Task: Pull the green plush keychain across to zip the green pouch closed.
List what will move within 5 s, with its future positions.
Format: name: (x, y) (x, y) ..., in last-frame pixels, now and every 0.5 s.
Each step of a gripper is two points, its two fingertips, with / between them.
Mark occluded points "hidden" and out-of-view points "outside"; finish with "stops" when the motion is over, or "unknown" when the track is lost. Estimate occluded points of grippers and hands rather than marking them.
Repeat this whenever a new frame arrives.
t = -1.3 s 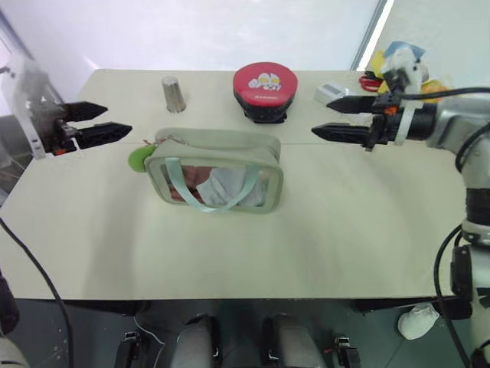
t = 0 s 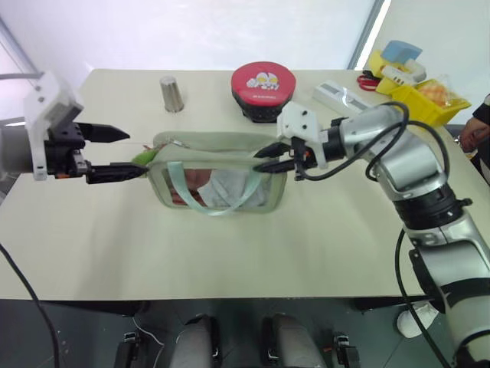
green zippered pouch: (219, 172) (234, 171) (240, 173) stops
green plush keychain: (145, 160) (161, 164) (168, 162) (168, 162) (168, 164) (168, 158) (167, 150) (192, 133) (213, 139) (216, 138) (217, 137)
left gripper: (130, 136)/(149, 169) (130, 129)/(150, 161) (130, 127)/(151, 158) (127, 127)/(147, 159) (137, 140)/(155, 171) (151, 148)/(161, 168) (165, 154)/(166, 159) (171, 140)/(176, 155) (167, 148)/(177, 175) (175, 162)/(181, 174) (180, 167)/(181, 170)
right gripper: (253, 156)/(253, 169) (275, 151)/(269, 161) (280, 157)/(275, 172) (297, 152)/(294, 175) (297, 161)/(294, 172) (296, 162)/(292, 170) (296, 160)/(292, 168) (295, 159)/(292, 166) (294, 158)/(290, 165) (292, 157)/(287, 165) (268, 130)/(264, 148)

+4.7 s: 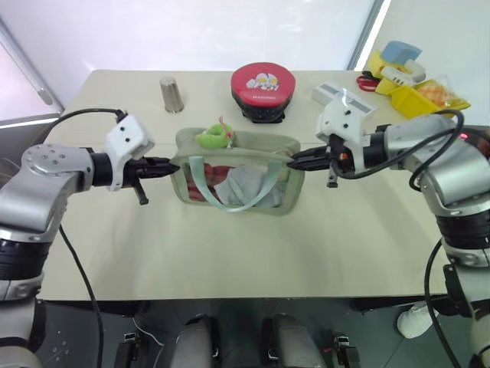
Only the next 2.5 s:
green zippered pouch: (237, 170) (240, 172) (242, 173) (244, 173) (246, 173) (252, 173)
green plush keychain: (215, 136) (218, 137) (222, 136) (243, 128) (322, 119) (341, 156)
left gripper: (178, 166)/(180, 169) (181, 168)/(182, 170) (183, 169)/(184, 172) (184, 171)/(185, 174) (185, 173)/(187, 176) (192, 173)/(194, 176)
right gripper: (291, 157)/(286, 165) (253, 111)/(250, 136) (233, 126)/(228, 142) (239, 124)/(232, 135) (319, 113)/(310, 121) (338, 152)/(333, 159)

